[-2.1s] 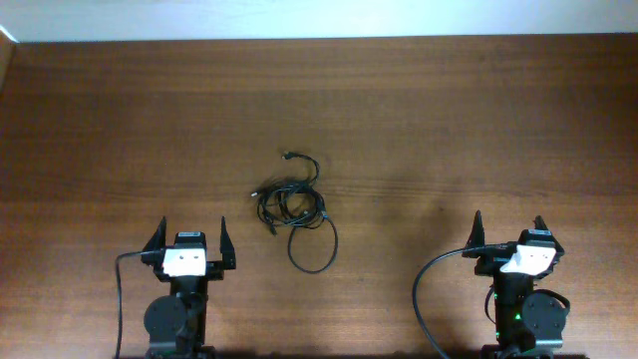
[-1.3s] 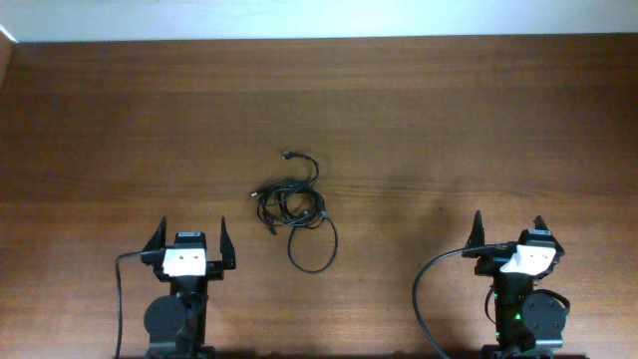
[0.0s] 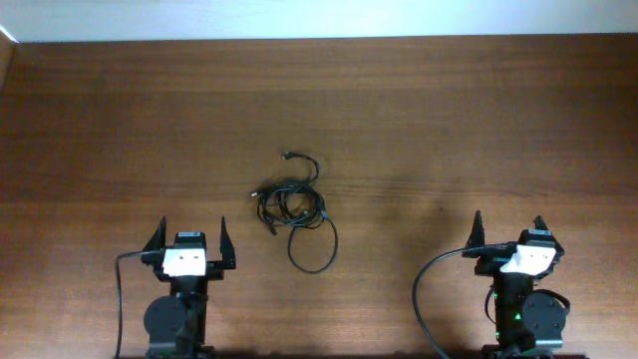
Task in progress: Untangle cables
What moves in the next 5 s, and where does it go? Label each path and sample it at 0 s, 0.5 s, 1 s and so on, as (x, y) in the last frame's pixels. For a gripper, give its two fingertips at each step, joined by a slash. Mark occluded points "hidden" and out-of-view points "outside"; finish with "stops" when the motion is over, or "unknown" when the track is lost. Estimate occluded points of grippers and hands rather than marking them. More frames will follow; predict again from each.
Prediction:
robot's left gripper: (168, 219)/(223, 218) (183, 206)/(239, 216) (191, 210)/(244, 220) (190, 204)/(242, 212) (191, 206)/(243, 214) (193, 209)/(244, 217) (196, 216)/(246, 222) (218, 195)/(262, 200) (220, 193)/(264, 198) (221, 195)/(264, 199) (237, 211)/(276, 213)

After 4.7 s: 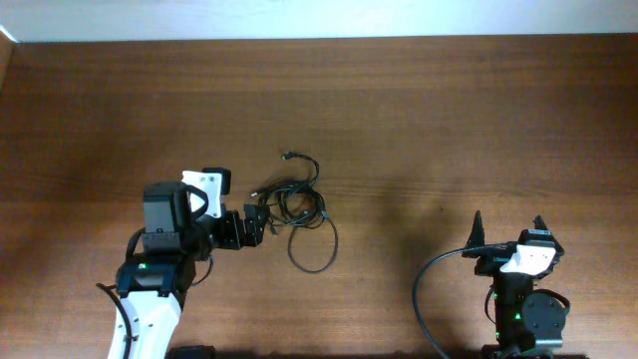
tangled black cables: (298, 207) (298, 207) (298, 207) (298, 207) (298, 207) (300, 208) (309, 211) (315, 211) (318, 215) (321, 226) (323, 226)
robot's left gripper: (227, 209)/(268, 210) (239, 207)/(277, 208) (246, 201)/(283, 202) (269, 203)/(303, 205) (258, 187)/(302, 188) (252, 216)/(289, 188) (283, 217)/(284, 216) (290, 214)/(291, 213) (293, 196)/(293, 196) (307, 211)/(307, 211) (307, 211)/(307, 211)

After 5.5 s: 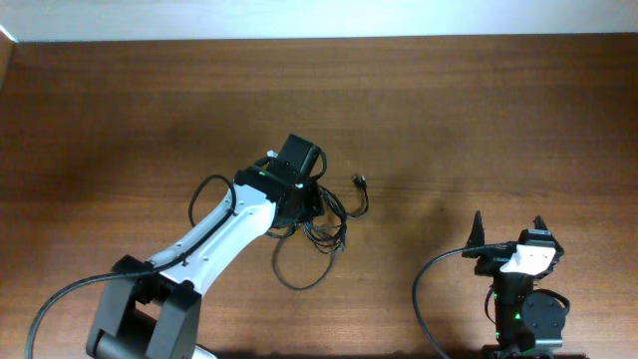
tangled black cables: (323, 226) (323, 226) (323, 226) (332, 230) (339, 233) (343, 235) (347, 236) (350, 239) (354, 239) (362, 233) (370, 227)
robot's left gripper: (307, 211)/(307, 211) (307, 211)/(308, 211) (307, 211)/(308, 211) (321, 213)/(322, 213) (332, 214)/(333, 214) (335, 216)/(336, 216) (336, 214)/(337, 214) (343, 222)/(343, 221) (345, 220)/(345, 220) (346, 215)/(346, 215) (369, 207)/(369, 207)
robot's right gripper: (479, 213)/(535, 218) (479, 213)/(535, 218) (479, 213)/(535, 217) (479, 213)/(535, 217) (479, 213)/(535, 218) (479, 213)/(535, 218) (411, 256)/(421, 246) (427, 245)/(450, 265) (419, 251)/(444, 279) (410, 254)/(433, 288) (402, 225)/(412, 239)

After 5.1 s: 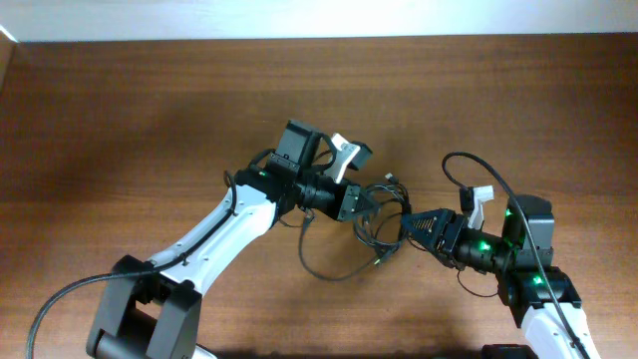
tangled black cables: (372, 225) (388, 215) (332, 193) (373, 204) (382, 207) (386, 212) (392, 213) (374, 198) (367, 203) (381, 213) (385, 216)
robot's left gripper: (377, 206)/(378, 207) (382, 207)/(382, 207) (270, 187)/(271, 186) (368, 189)/(368, 189) (394, 210)/(394, 211) (357, 182)/(358, 182) (409, 213)/(409, 214) (368, 184)/(368, 184) (380, 192)/(380, 192) (382, 202)/(382, 203) (388, 210)/(388, 210)
robot's right gripper: (404, 219)/(413, 232) (400, 208)/(400, 208) (402, 202)/(403, 202) (391, 230)/(403, 239) (398, 233)/(413, 245) (406, 213)/(426, 218) (413, 219)/(425, 226) (415, 209)/(428, 217) (410, 227)/(419, 234) (416, 250)/(424, 254) (415, 217)/(422, 218)

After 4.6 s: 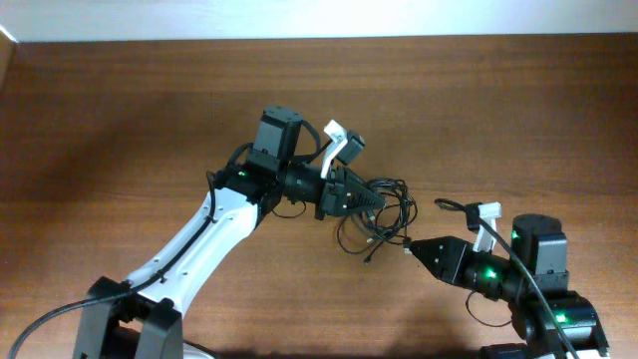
tangled black cables: (384, 213) (385, 216) (402, 245) (403, 245) (385, 242) (340, 236) (334, 232) (327, 224) (320, 216) (317, 222) (314, 227)
robot's left gripper: (382, 203)/(382, 203) (388, 210)/(388, 210) (356, 182)/(383, 203) (357, 205)/(398, 209) (327, 200)/(364, 191) (345, 219)/(345, 219) (318, 208)/(319, 208) (327, 187)/(327, 187) (329, 191)/(329, 191) (327, 215)/(327, 215) (326, 213)/(326, 213)
robot's right gripper: (412, 246)/(419, 249) (412, 216)/(412, 216) (389, 223)/(389, 223) (427, 241)/(446, 255) (400, 221)/(400, 221) (360, 220)/(360, 220) (357, 213)/(357, 212) (367, 228)/(372, 230) (348, 225)/(348, 225) (348, 229)/(349, 229) (335, 229)/(336, 230)

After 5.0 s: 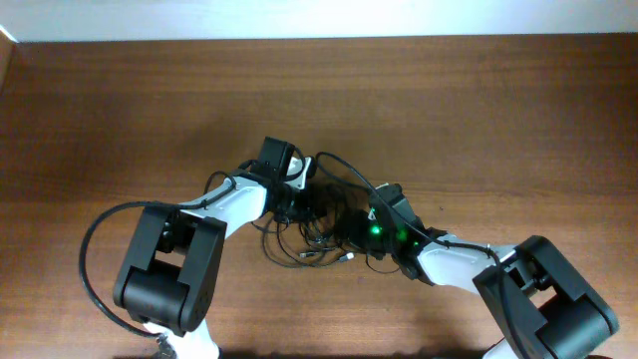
tangled black cables: (314, 227) (319, 229) (326, 227) (332, 225) (315, 218) (278, 207) (303, 206) (330, 197) (318, 197) (326, 217) (329, 224)
robot's left gripper: (326, 213)/(326, 213) (338, 219)/(338, 219) (315, 212)/(315, 212) (289, 184)/(289, 184) (262, 162)/(262, 162) (265, 168)/(265, 168) (313, 197)/(313, 197) (258, 175)/(258, 175) (222, 177)/(222, 177) (288, 173)/(321, 210) (322, 169)/(338, 184)
robot's right gripper: (335, 229)/(336, 230) (333, 231)/(336, 233) (383, 238)/(383, 238) (354, 216)/(354, 215) (375, 225)/(377, 225) (333, 211)/(343, 210) (299, 192)/(320, 210) (354, 202)/(355, 203) (327, 183)/(328, 183) (352, 208)/(352, 208) (351, 216)/(352, 216)

